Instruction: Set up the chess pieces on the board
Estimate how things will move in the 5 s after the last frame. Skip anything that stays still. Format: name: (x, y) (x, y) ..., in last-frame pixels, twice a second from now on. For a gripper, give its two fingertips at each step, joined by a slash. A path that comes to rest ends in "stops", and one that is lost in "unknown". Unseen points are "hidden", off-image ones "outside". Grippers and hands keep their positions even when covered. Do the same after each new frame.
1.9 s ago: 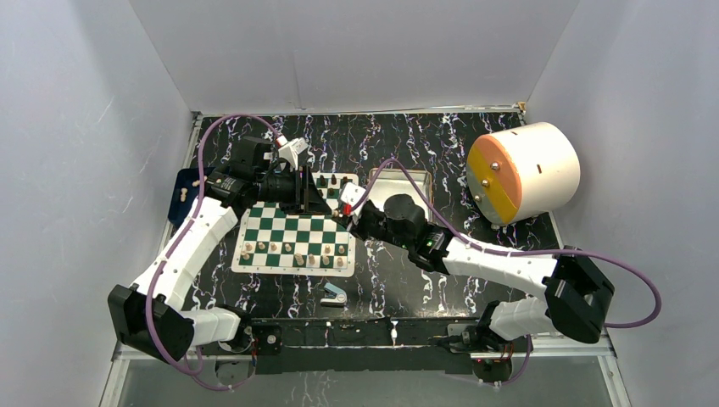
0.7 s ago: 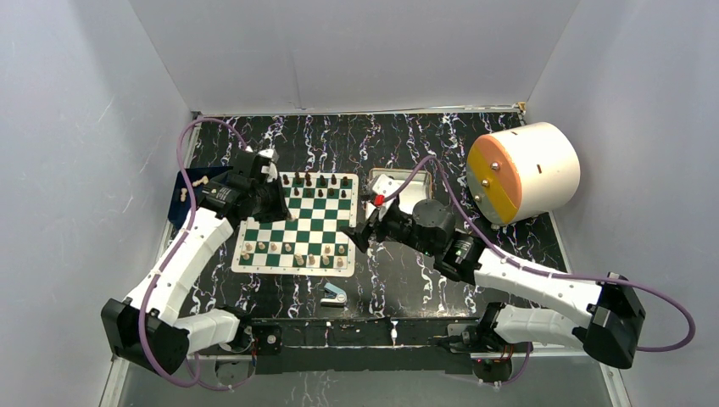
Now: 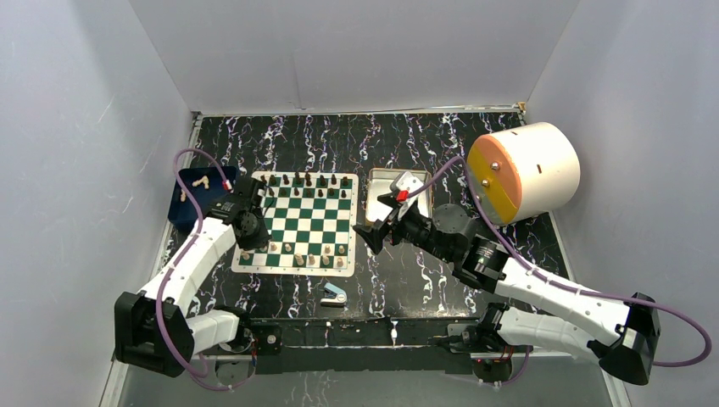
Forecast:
robot's left gripper: (260, 245)/(262, 245) (257, 246)/(259, 245) (256, 252)/(257, 251) (257, 256)/(258, 255) (255, 257)/(258, 255) (254, 242)/(265, 237) (222, 202)/(238, 194) (203, 187)/(210, 183) stops

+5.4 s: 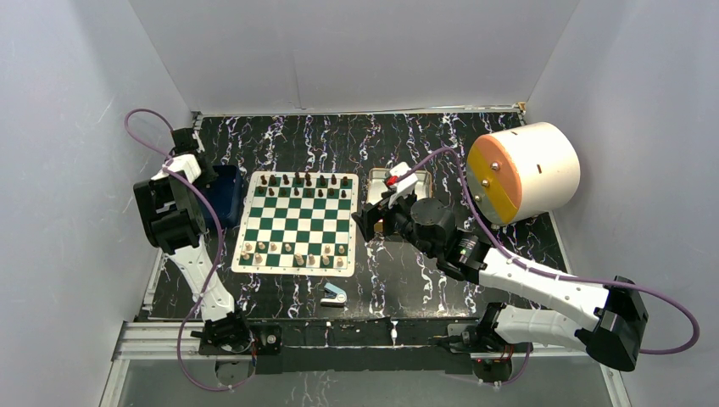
light wooden pawn: hidden hidden (221, 174) (277, 181) hidden hidden hidden (345, 246) (347, 244) (347, 242) (345, 238)
robot's left gripper: (208, 182)/(211, 181) (209, 182)/(212, 181) (220, 173)/(222, 171) (279, 178)/(282, 176) (328, 211)/(331, 211) (322, 226)/(325, 225) (336, 242)/(338, 241) (344, 244)/(346, 243) (346, 244)/(347, 243) (346, 243)/(348, 243) (346, 238)/(348, 237)
robot's right gripper: (353, 213)/(381, 194) (353, 211)/(382, 194) (346, 223)/(371, 201) (347, 225)/(370, 198) (344, 235)/(350, 210) (342, 241)/(349, 212) (340, 253)/(343, 223) (335, 251)/(337, 230) (340, 249)/(342, 238) (341, 246)/(342, 239) (342, 239)/(344, 234)

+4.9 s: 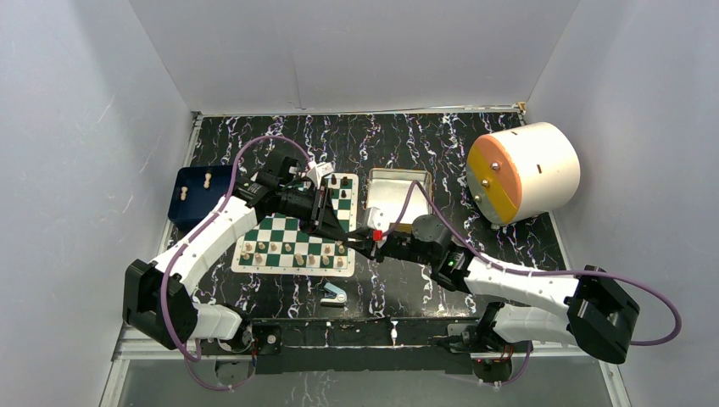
light wooden pawn: (346, 239) (343, 236) (342, 234) (335, 235) (309, 237) (289, 240) (294, 238) (299, 238) (300, 242) stops
robot's left gripper: (346, 239)/(348, 239) (346, 234)/(349, 233) (347, 231)/(349, 230) (343, 234)/(345, 233) (306, 234)/(309, 233) (290, 239)/(293, 239) (295, 233)/(298, 233) (299, 238)/(302, 238) (301, 242)/(304, 242) stops
robot's right gripper: (341, 241)/(343, 235) (343, 235)/(345, 231) (343, 232)/(345, 229) (342, 238)/(346, 233) (351, 258)/(365, 229) (362, 262)/(376, 230) (366, 262)/(381, 230) stops

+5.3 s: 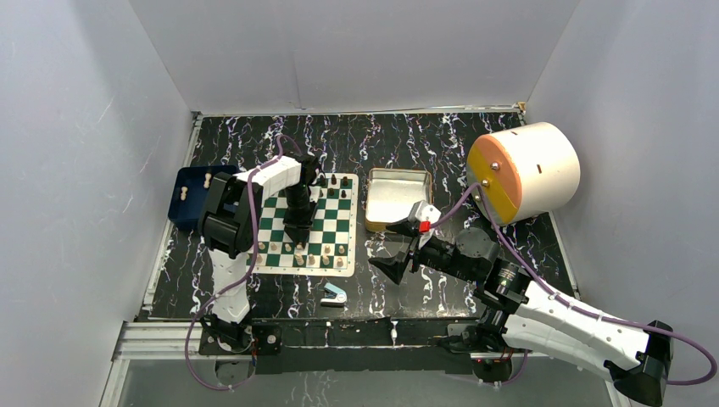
robot's left gripper: (300, 247)/(304, 248) (299, 247)/(306, 248) (300, 247)/(305, 248) (300, 248)/(305, 248) (303, 230)/(311, 230) (223, 169)/(235, 164) (195, 174)/(205, 170) (205, 190)/(217, 185) (202, 188)/(215, 183) (208, 184)/(212, 183) (212, 186)/(215, 185)
robot's right gripper: (369, 257)/(385, 226) (370, 257)/(386, 226) (370, 257)/(386, 226) (370, 257)/(386, 226) (370, 256)/(387, 225) (374, 234)/(398, 212) (373, 231)/(399, 209) (369, 229)/(395, 207) stops

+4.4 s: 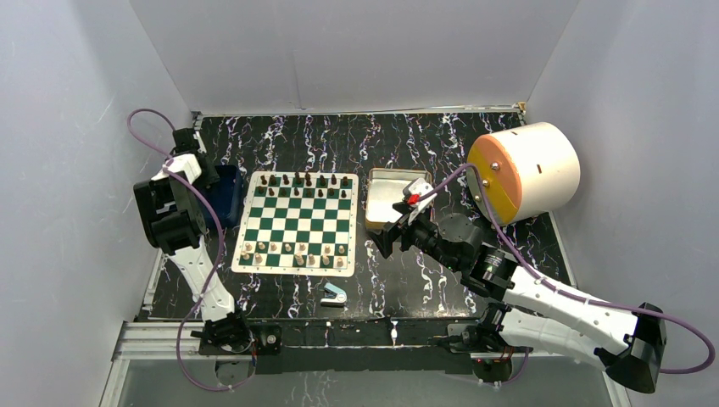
light wooden bishop: hidden hidden (216, 184) (261, 188) (307, 191) hidden (347, 228) hidden (350, 209) (347, 202) (347, 201)
robot's left gripper: (205, 185)/(212, 183) (210, 184)/(214, 183) (215, 185)/(218, 184) (221, 165)/(224, 163) (294, 178)/(297, 177) (346, 221)/(348, 222) (347, 232)/(349, 232) (346, 232)/(348, 233) (340, 197)/(353, 198) (342, 191)/(354, 191) (346, 193)/(348, 193)
robot's right gripper: (366, 228)/(392, 205) (367, 227)/(393, 204) (368, 227)/(393, 205) (365, 226)/(392, 205) (365, 222)/(388, 192) (351, 235)/(354, 210) (352, 236)/(351, 217) (348, 228)/(348, 222) (350, 212)/(353, 206) (345, 205)/(349, 200) (345, 202)/(350, 197)

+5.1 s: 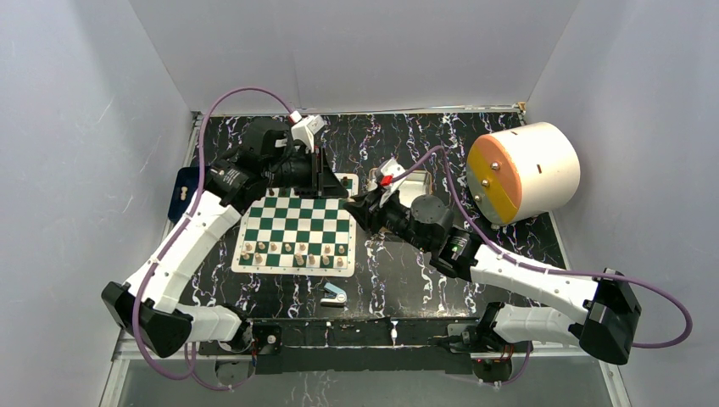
light wooden bishop: (347, 200) (327, 195) hidden hidden hidden (283, 259) stops
robot's left gripper: (344, 192)/(347, 192) (308, 187)/(312, 187) (276, 221)/(280, 220) (273, 241)/(277, 240) (279, 248)/(282, 247) (282, 249)/(285, 248) (282, 253)/(285, 252) (281, 255)/(287, 252) (280, 242)/(291, 238) (259, 205)/(275, 203) (207, 183)/(223, 182)
robot's right gripper: (344, 203)/(351, 197) (350, 211)/(377, 189) (368, 212)/(396, 194) (371, 212)/(399, 193) (371, 214)/(400, 194) (371, 214)/(399, 194) (370, 215)/(398, 195) (370, 215)/(398, 195) (371, 217)/(399, 197) (373, 225)/(400, 205) (378, 225)/(404, 204)

